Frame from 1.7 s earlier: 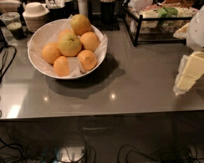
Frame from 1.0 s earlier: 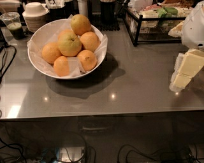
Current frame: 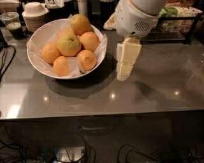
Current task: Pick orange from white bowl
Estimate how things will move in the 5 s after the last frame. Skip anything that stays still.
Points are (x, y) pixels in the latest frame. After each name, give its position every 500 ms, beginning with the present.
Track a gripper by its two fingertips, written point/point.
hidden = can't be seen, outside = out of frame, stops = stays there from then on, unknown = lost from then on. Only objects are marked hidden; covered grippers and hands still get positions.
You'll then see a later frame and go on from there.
robot gripper with cream fingers: (122, 78)/(105, 27) (102, 63)/(88, 17) (97, 58)/(84, 13) (98, 56)/(86, 11) (91, 46)/(80, 5) (83, 37)/(74, 1) (81, 33)/(74, 0) (82, 32)/(76, 0) (83, 31)/(77, 0) (84, 31)/(78, 0) (84, 32)/(79, 1)

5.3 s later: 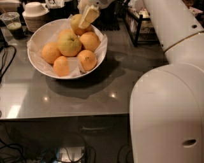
yellowish orange: (81, 25) (80, 24) (80, 25) (81, 25) (80, 25) (78, 24) (76, 23) (76, 23) (75, 23) (73, 23) (72, 23)
robot gripper with cream fingers: (82, 27)/(79, 9) (81, 28)/(79, 9) (81, 34)/(79, 5) (84, 40)/(82, 7) (83, 39)/(80, 13) (82, 37)/(80, 13) (82, 36)/(80, 13) (79, 35)/(77, 8) (75, 33)/(74, 7) (72, 32)/(70, 6) (70, 31)/(68, 9)

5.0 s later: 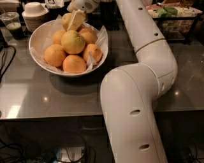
robot gripper with cream fingers: (70, 31)/(68, 9) (69, 29)/(68, 13) (69, 30)/(68, 12) (68, 23)/(67, 9) (65, 3)/(64, 0) (64, 0)/(63, 0) (63, 0)/(62, 0) (65, 6)/(64, 0) (67, 12)/(66, 0) (69, 17)/(67, 0) (70, 19)/(68, 0)

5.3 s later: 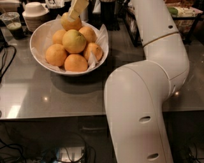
robot gripper with cream fingers: (70, 20)/(68, 0) (70, 21)/(68, 0) (70, 22)/(68, 0) (70, 24)/(69, 0) (70, 28)/(70, 4) (69, 30)/(69, 8) (70, 32)/(70, 11) (72, 33)/(72, 14) (73, 33)/(72, 16) stops

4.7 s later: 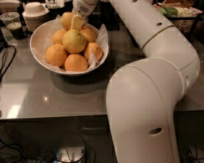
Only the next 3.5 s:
yellowish orange: (71, 22) (72, 18) (75, 9) (76, 6) (74, 3) (75, 12) (82, 35) (84, 42)
robot gripper with cream fingers: (73, 33)/(72, 16) (73, 29)/(72, 11) (75, 21)/(73, 1) (76, 19)/(74, 0) (76, 16)/(73, 0) (77, 28)/(75, 6) (84, 54)/(82, 23) (86, 60)/(84, 30)

